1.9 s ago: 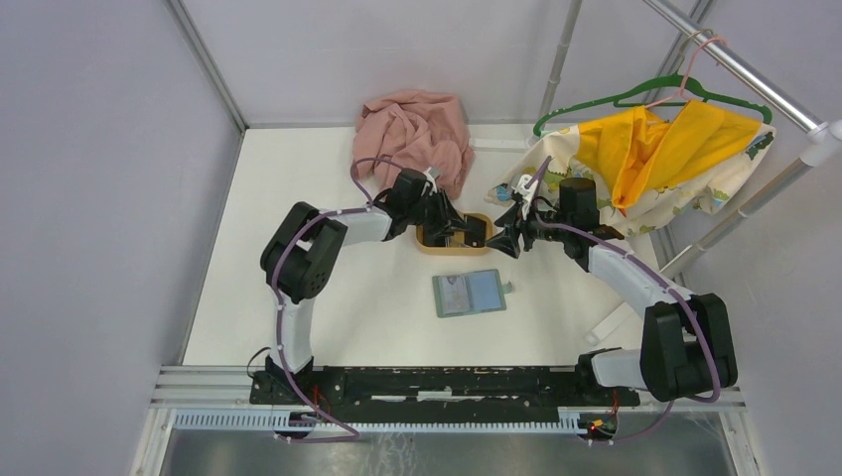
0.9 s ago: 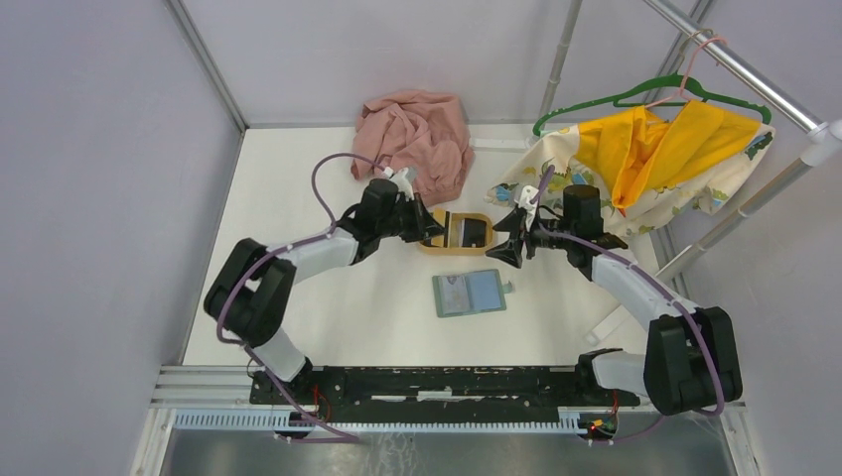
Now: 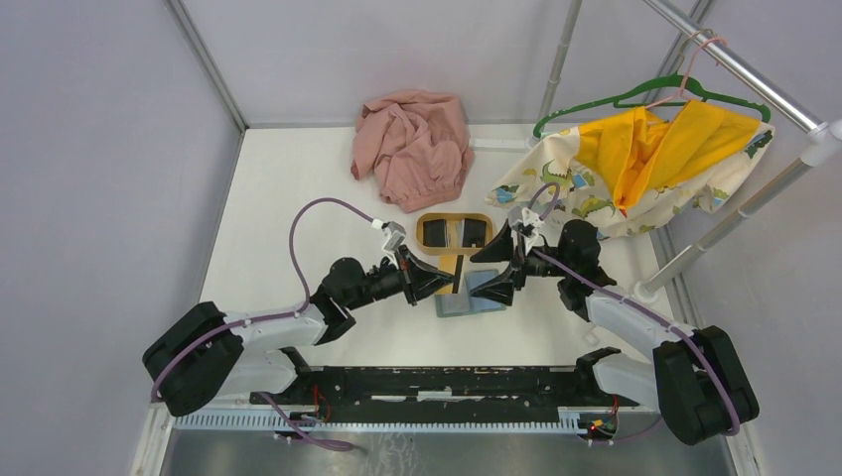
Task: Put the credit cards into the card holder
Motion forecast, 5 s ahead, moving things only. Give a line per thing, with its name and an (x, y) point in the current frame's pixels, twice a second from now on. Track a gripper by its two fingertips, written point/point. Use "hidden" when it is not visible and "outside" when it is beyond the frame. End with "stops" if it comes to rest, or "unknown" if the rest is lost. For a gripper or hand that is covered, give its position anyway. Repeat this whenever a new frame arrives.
gold card with black stripe: (450, 274) (458, 279) (463, 284) (474, 281) (479, 285) (480, 285) (481, 284) (481, 287) (479, 291) stops
robot's left gripper: (455, 276)/(455, 276) (461, 282)/(461, 282) (466, 286)/(466, 286) (424, 258)/(445, 279) (420, 293)/(435, 300) (425, 293)/(440, 297) (426, 292)/(440, 295) (431, 291)/(443, 294) (436, 289)/(444, 291) (441, 287)/(448, 289) (443, 287)/(449, 288)
robot's right gripper: (470, 291)/(470, 260) (467, 288)/(465, 265) (466, 273)/(466, 273) (478, 268)/(478, 268) (483, 275)/(483, 275) (485, 278)/(485, 278) (486, 274)/(486, 274) (487, 276)/(487, 276) (486, 282)/(486, 282) stops

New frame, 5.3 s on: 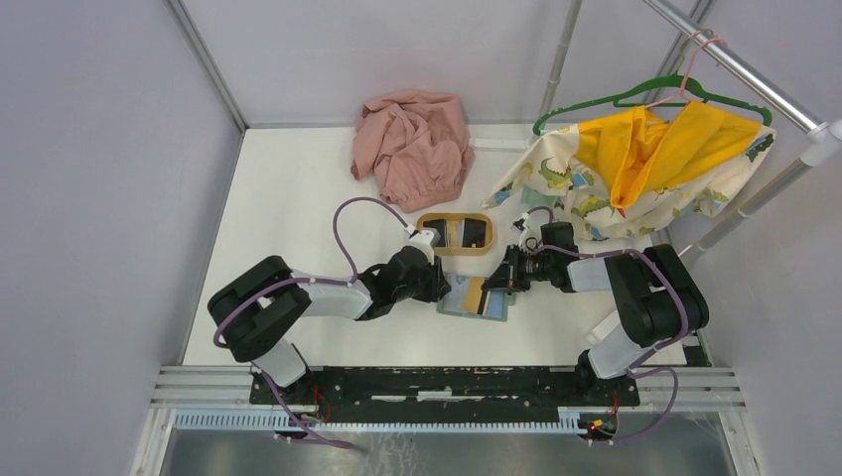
robot's left gripper: (444, 287)/(449, 288) (445, 286)/(451, 288) (441, 289)/(453, 292) (484, 303)/(489, 306) (488, 308)/(494, 311) (485, 302)/(497, 307) (479, 298)/(496, 305) (475, 296)/(495, 303) (462, 289)/(480, 296) (422, 282)/(434, 284) (423, 290)/(429, 291)

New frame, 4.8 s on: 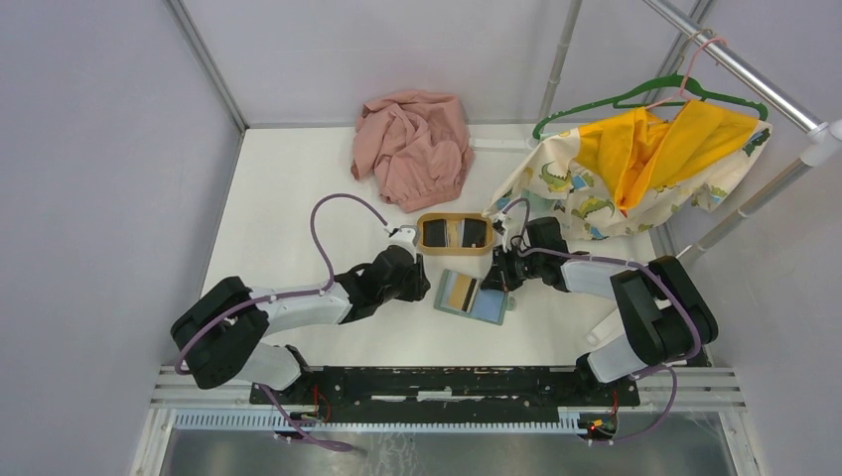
robot's left gripper: (421, 283)/(428, 284) (432, 291)/(437, 292) (440, 296)/(444, 297) (434, 299)/(438, 299) (417, 273)/(436, 278) (411, 257)/(439, 264) (418, 226)/(445, 234) (435, 206)/(457, 210) (441, 169)/(459, 169) (449, 204)/(469, 206) (453, 214)/(475, 216)
robot's right gripper: (481, 285)/(481, 285) (475, 292)/(475, 292) (470, 292)/(470, 292) (473, 277)/(473, 277) (486, 273)/(487, 266) (496, 270)/(497, 254) (489, 242)/(491, 220) (489, 259)/(491, 237) (501, 250)/(505, 228) (509, 253)/(514, 232) (508, 253)/(513, 233)

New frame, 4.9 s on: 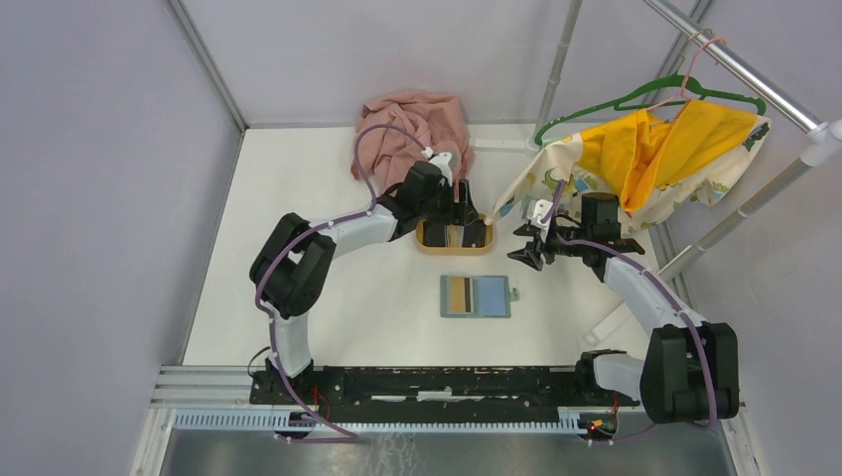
black card: (474, 233) (474, 233) (474, 233) (476, 234) (480, 237) (485, 239) (485, 239) (485, 239) (484, 238) (483, 237) (454, 229)
robot's left gripper: (453, 213)/(475, 215) (452, 219)/(474, 220) (459, 224)/(475, 225) (464, 227)/(478, 227) (472, 230)/(482, 230) (480, 230)/(486, 229) (487, 227)/(493, 227) (491, 227)/(496, 226) (492, 233)/(497, 233) (487, 234)/(487, 234) (461, 216)/(461, 216)

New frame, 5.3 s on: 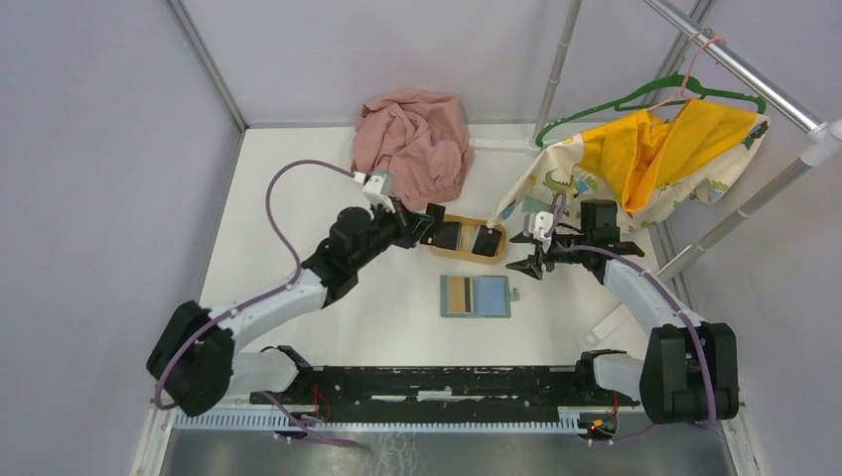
gold card with black stripe: (459, 295) (459, 295) (459, 295) (455, 294) (450, 292) (446, 291) stops
black card: (433, 224) (432, 268) (436, 299) (446, 303) (451, 297) (450, 293) (455, 296) (454, 295) (456, 294) stops
blue-green card holder: (476, 296) (476, 296) (476, 296) (472, 295) (465, 293) stops
robot's left gripper: (432, 218)/(432, 218) (423, 250)/(423, 250) (442, 301)/(442, 301) (451, 290)/(451, 290) (451, 290)/(451, 290) (451, 286)/(451, 286) (455, 290)/(455, 290) (455, 287)/(455, 287) (449, 284)/(449, 284) (456, 283)/(456, 283) (464, 287)/(464, 287)
robot's right gripper: (506, 264)/(509, 241) (504, 291)/(500, 265) (508, 305)/(500, 280) (507, 307)/(500, 286) (496, 309)/(489, 289) stops

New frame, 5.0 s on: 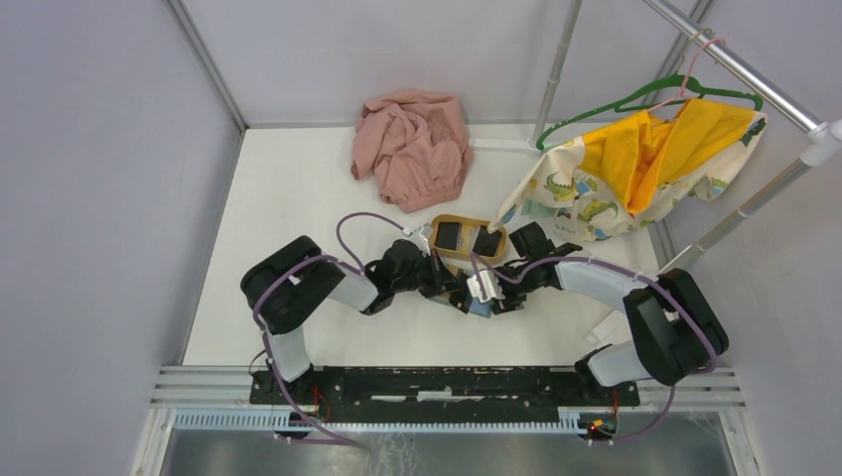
black card: (460, 292) (461, 291) (462, 291) (463, 291) (465, 292) (465, 294) (467, 297) (469, 302) stops
robot's left gripper: (465, 286)/(465, 286) (467, 281)/(467, 281) (471, 282)/(471, 282) (471, 285)/(472, 284) (465, 286)/(471, 284) (467, 285)/(475, 284) (467, 287)/(478, 288) (468, 293)/(483, 296) (465, 296)/(483, 301) stops

